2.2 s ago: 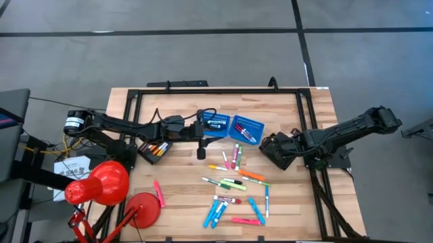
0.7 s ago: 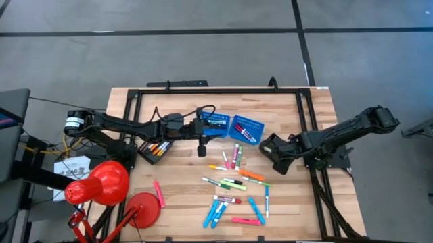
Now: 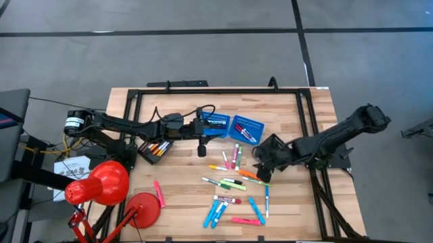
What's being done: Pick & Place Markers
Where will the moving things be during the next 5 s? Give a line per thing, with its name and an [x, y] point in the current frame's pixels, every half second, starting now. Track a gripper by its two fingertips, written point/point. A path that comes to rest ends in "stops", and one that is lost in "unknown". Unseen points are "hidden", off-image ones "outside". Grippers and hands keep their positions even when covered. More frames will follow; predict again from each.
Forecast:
orange highlighter: [251, 175] [252, 175] [257, 169] [266, 159] [272, 157] stops
blue highlighter: [256, 211] [256, 211] [256, 211] [256, 211] [256, 211] [256, 211] [256, 211] [256, 211] [258, 211] [256, 221] [252, 221]
pink highlighter: [246, 221] [246, 221] [246, 221] [246, 221] [246, 221] [246, 221] [246, 221] [246, 221] [246, 221] [235, 227] [234, 234]
robot's left gripper: [223, 128]/[223, 134] [223, 128]/[223, 134] [223, 128]/[223, 134] [223, 128]/[223, 134] [223, 128]/[223, 134] [223, 128]/[223, 134] [222, 130]/[222, 136] [221, 132]/[221, 138] [218, 137]/[218, 142] [214, 146]/[213, 151] [214, 146]/[214, 151]
robot's right gripper: [253, 165]/[255, 157] [247, 176]/[248, 169] [248, 171]/[249, 169] [268, 147]/[270, 145] [271, 156]/[274, 152] [262, 158]/[267, 152] [254, 182]/[256, 175] [249, 201]/[251, 195] [252, 203]/[254, 198] [253, 198]/[253, 197] [254, 211]/[257, 206]

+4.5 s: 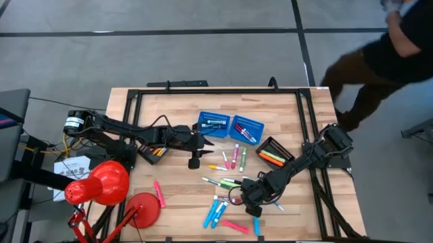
blue highlighter: [256, 221] [252, 221] [249, 221] [257, 203] [265, 185] hidden hidden hidden [269, 162] stops
pink highlighter: [235, 227] [234, 234] stops
robot's right gripper: [253, 198]/[253, 197] [254, 211]/[257, 206] [246, 214]/[250, 209] [248, 208]/[249, 205] [261, 173]/[263, 171] [270, 152]/[272, 149] [264, 156]/[269, 150] [238, 200]/[240, 191] [238, 229]/[237, 220] [234, 238]/[234, 229] [234, 241]/[234, 233]

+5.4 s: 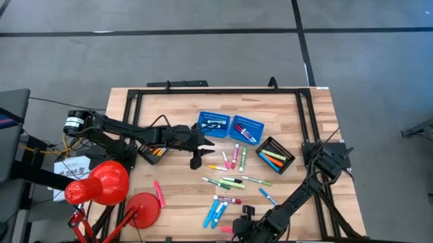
pink highlighter: [235, 232] [240, 212] [245, 192] [263, 171] [275, 163] [284, 165] [281, 157] [277, 152] [279, 150] hidden hidden
blue highlighter: [211, 213] [199, 203] [187, 192] [173, 178] [161, 165] stops
blue Expo marker: [219, 215] [215, 210] [210, 205] stops
small blue-capped marker: [217, 211] [213, 206] [208, 202] stops
robot's right gripper: [236, 237]/[236, 229] [235, 223]/[235, 221] [237, 202]/[237, 200] [267, 171]/[268, 168] [283, 170]/[285, 168] [286, 169]/[288, 167] [286, 160]/[287, 158] [277, 155]/[279, 153] [274, 153]/[279, 148] [269, 152]/[275, 147] [269, 152]/[274, 146]

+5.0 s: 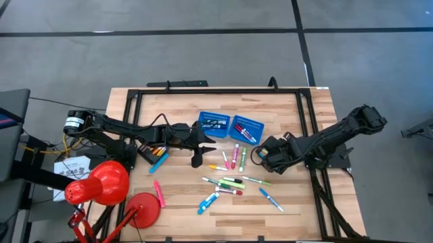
robot's left gripper: [216, 144]/[216, 149] [216, 143]/[216, 149] [216, 143]/[217, 149] [217, 143]/[217, 148] [217, 143]/[217, 148] [217, 143]/[217, 148] [217, 142]/[218, 148] [218, 142]/[218, 148] [219, 141]/[219, 147] [208, 170]/[207, 177] [208, 196]/[207, 204]
robot's right gripper: [269, 152]/[274, 146] [269, 152]/[273, 147] [266, 153]/[271, 147] [257, 155]/[262, 150] [248, 157]/[252, 152] [247, 153]/[252, 147] [246, 148]/[250, 143] [242, 140]/[247, 136] [235, 146]/[238, 141] [232, 156]/[234, 149] [225, 155]/[226, 146]

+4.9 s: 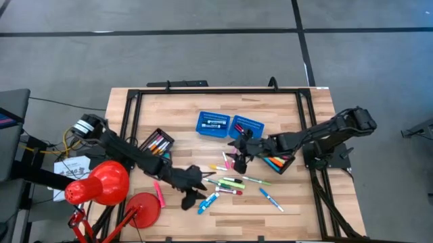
blue Expo marker: [208, 203] [208, 203] [209, 203] [207, 193] [198, 168] [200, 138] [205, 125] [210, 128] [213, 130] stops
red Expo marker: [229, 191] [229, 191] [229, 191] [229, 187] [230, 184] [230, 183] [230, 183] [231, 183] [231, 183] [228, 188] [223, 201]
dark green Sharpie marker: [216, 183] [216, 183] [216, 183] [219, 178] [220, 173] [221, 172] [221, 172] [221, 172] [221, 172] hidden hidden
small blue-capped marker: [206, 200] [206, 200] hidden hidden [196, 177] stops
robot's left gripper: [206, 191]/[206, 199] [211, 201]/[211, 209] [210, 197]/[210, 205] [209, 193]/[209, 196] [200, 167]/[201, 170] [201, 134]/[202, 137] [209, 121]/[209, 124] [209, 123]/[209, 128] [213, 123]/[214, 129] [217, 117]/[218, 124] [218, 114]/[220, 121]
robot's right gripper: [226, 154]/[228, 145] [224, 156]/[224, 147] [219, 149]/[219, 139] [219, 148]/[219, 139] [219, 151]/[219, 142] [221, 162]/[221, 153] [221, 158]/[222, 150] [222, 163]/[223, 155] [229, 174]/[230, 167] [233, 180]/[234, 173] [232, 177]/[232, 173]

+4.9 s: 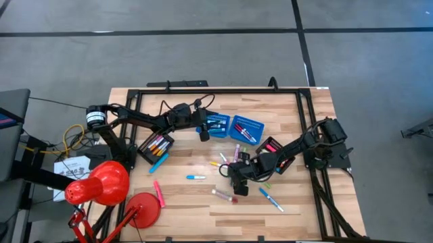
red Expo marker: [225, 196] [216, 224] [215, 236] [215, 236] [215, 235] [215, 235] [214, 236] [214, 237] [212, 236] stops
lime Sharpie marker: [259, 179] [262, 174] [267, 171] [267, 169] [268, 167] hidden hidden [268, 167] [268, 167] [268, 167] hidden
robot's left gripper: [218, 114]/[220, 121] [218, 114]/[220, 121] [219, 114]/[220, 121] [219, 114]/[220, 121] [219, 117]/[221, 124] [222, 164]/[219, 171] [207, 199]/[202, 204] [205, 200]/[200, 206] [205, 200]/[200, 206] [206, 200]/[201, 206] [204, 203]/[199, 209]
robot's right gripper: [233, 178]/[233, 173] [230, 173]/[230, 171] [246, 156]/[246, 154] [272, 152]/[273, 150] [269, 155]/[273, 150] [243, 175]/[245, 167] [231, 220]/[230, 212] [228, 230]/[226, 221] [231, 238]/[228, 229] [227, 233]/[225, 224] [219, 223]/[215, 216]

